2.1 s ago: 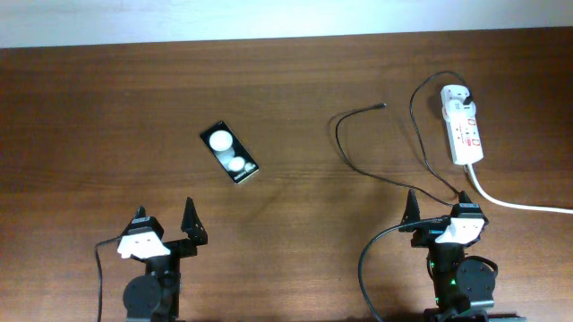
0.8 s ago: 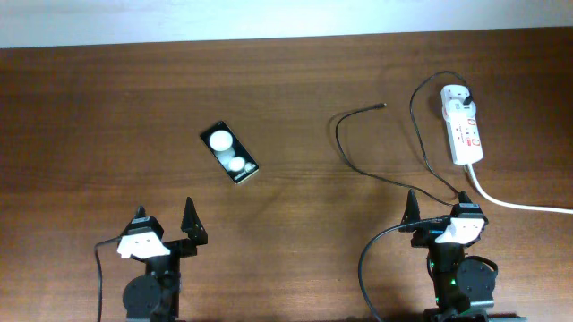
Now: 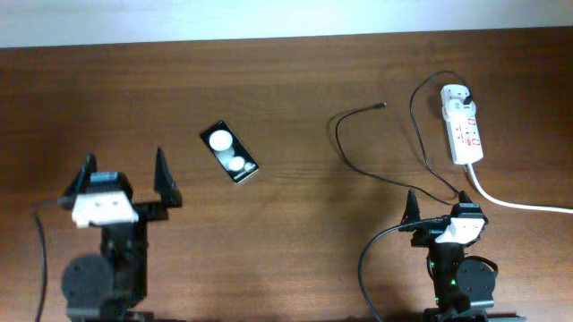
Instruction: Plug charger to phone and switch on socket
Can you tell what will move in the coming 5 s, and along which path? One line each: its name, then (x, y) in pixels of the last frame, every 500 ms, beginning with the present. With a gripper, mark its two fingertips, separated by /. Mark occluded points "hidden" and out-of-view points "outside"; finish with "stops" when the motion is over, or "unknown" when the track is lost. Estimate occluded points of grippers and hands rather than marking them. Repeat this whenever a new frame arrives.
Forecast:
black smartphone: (229, 152) (229, 152) (229, 152) (229, 152) (229, 152) (229, 152) (229, 152) (229, 152) (230, 153) (228, 148) (222, 133)
robot's left gripper: (93, 157)/(158, 151) (154, 118)/(208, 124) (190, 127)/(230, 110) (206, 145)/(242, 126) (210, 158)/(243, 136) (216, 160)/(248, 140) (215, 161)/(247, 141) (218, 159)/(243, 143) (219, 159)/(243, 144) (218, 157)/(242, 143) (207, 134)/(234, 119)

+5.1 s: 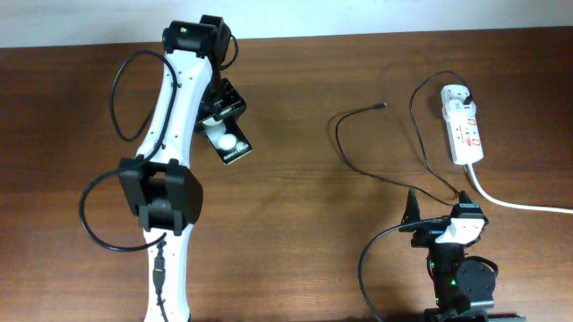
black smartphone: (221, 130) (212, 119) (221, 169) (266, 201) (286, 191) (278, 180) (278, 180) (278, 177) stops
robot's left gripper: (207, 134)/(234, 119) (204, 110)/(239, 95) (179, 201)/(217, 187) (256, 202)/(279, 186) (272, 190)/(280, 164) (273, 189)/(279, 162) (273, 189)/(279, 162) (271, 187)/(279, 161) (273, 184)/(280, 156) stops
robot's right gripper: (412, 191)/(460, 192) (412, 191)/(460, 192) (412, 191)/(460, 193) (412, 191)/(460, 192) (412, 191)/(460, 192) (412, 191)/(460, 192) (367, 216)/(382, 210) (379, 198)/(411, 198) (295, 213)/(333, 194) (253, 190)/(296, 179) (265, 181)/(281, 178)

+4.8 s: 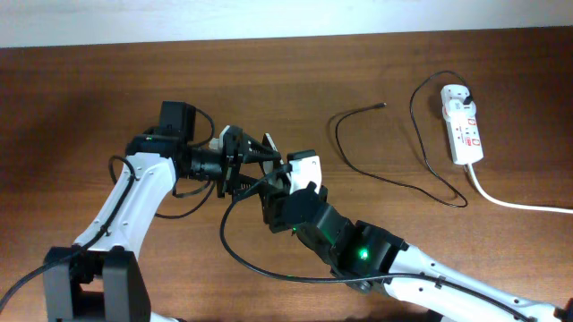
black smartphone: (278, 174) (278, 174) (288, 180) (347, 181) (303, 167) (267, 170) (248, 169) (229, 169) (236, 174) (243, 179) (248, 183)
robot's left gripper: (272, 184)/(279, 157) (271, 184)/(279, 157) (264, 185)/(274, 148) (134, 210)/(170, 180) (252, 194)/(253, 163) (274, 174)/(275, 160) (272, 166)/(272, 165) (231, 168)/(231, 167) (248, 180)/(248, 180) stops
robot's right gripper: (259, 184)/(283, 179) (271, 181)/(277, 180) (290, 184)/(291, 184) (353, 193)/(353, 194) (299, 165)/(299, 165) (278, 175)/(278, 176) (277, 173)/(277, 175) (273, 193)/(289, 195) (355, 169)/(394, 178) (359, 100)/(383, 117) (353, 98)/(367, 113)

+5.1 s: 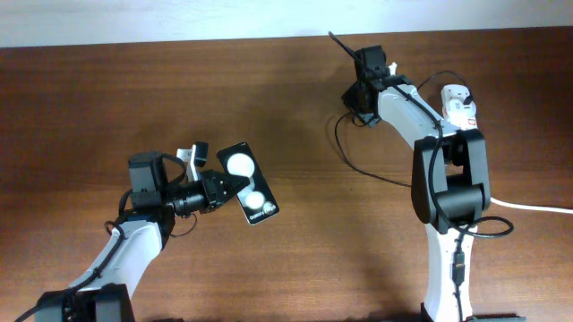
black charger cable: (407, 148) (411, 158) (412, 159) (412, 160) (413, 160) (415, 161) (413, 166) (401, 176) (388, 187) (382, 192) (382, 192)
robot's right gripper: (353, 101)/(362, 109) (318, 148)/(339, 148) (338, 142)/(346, 142) (336, 135)/(350, 135) (342, 141)/(347, 141) (343, 149)/(343, 149) (363, 156)/(364, 156) (311, 240)/(311, 239) (276, 248)/(276, 248) (275, 242)/(275, 242) (276, 238)/(276, 238)

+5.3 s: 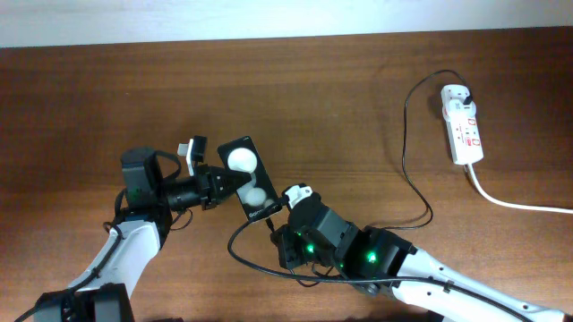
black smartphone: (250, 179) (247, 179) (244, 179) (259, 199) (261, 171) (287, 161) (291, 168) stops
robot's left gripper: (250, 179)/(250, 178) (248, 177)/(248, 177) (246, 180)/(246, 180) (260, 197)/(260, 197) (263, 156)/(263, 156) (296, 148)/(296, 147) (290, 167)/(292, 166) (283, 167)/(295, 163) (277, 165)/(302, 156) (258, 159)/(289, 153) (166, 108)/(204, 96)
robot's right gripper: (273, 235)/(273, 235) (267, 231)/(267, 231) (266, 231)/(266, 231) (293, 212)/(319, 199) (333, 214)/(380, 197) (347, 221)/(395, 211) (347, 221)/(396, 212) (347, 221)/(396, 212) (348, 223)/(397, 213) (345, 229)/(392, 218) (346, 234)/(393, 223)

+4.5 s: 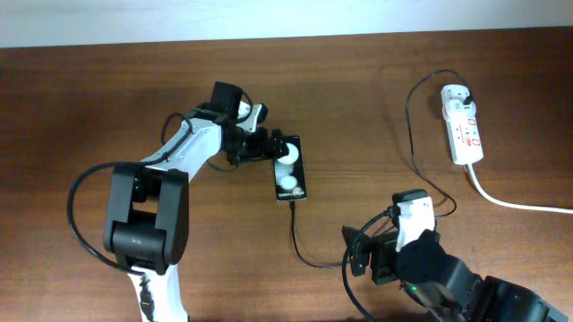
robot's left gripper: (258, 159)/(289, 153) (166, 108)/(204, 96) outside outside (18, 194)/(114, 197) (58, 224)/(154, 254) (76, 215)/(163, 234) (24, 275)/(119, 272) outside/(84, 273) (37, 248)/(115, 231) (119, 200)/(171, 191)
robot's right gripper: (345, 229)/(392, 218) (346, 234)/(393, 223) (341, 243)/(387, 229) (341, 247)/(387, 232) (332, 259)/(374, 241) (332, 258)/(374, 241) (309, 251)/(354, 238) (307, 252)/(351, 237) (311, 248)/(355, 234) (316, 240)/(361, 227) (323, 240)/(369, 228)

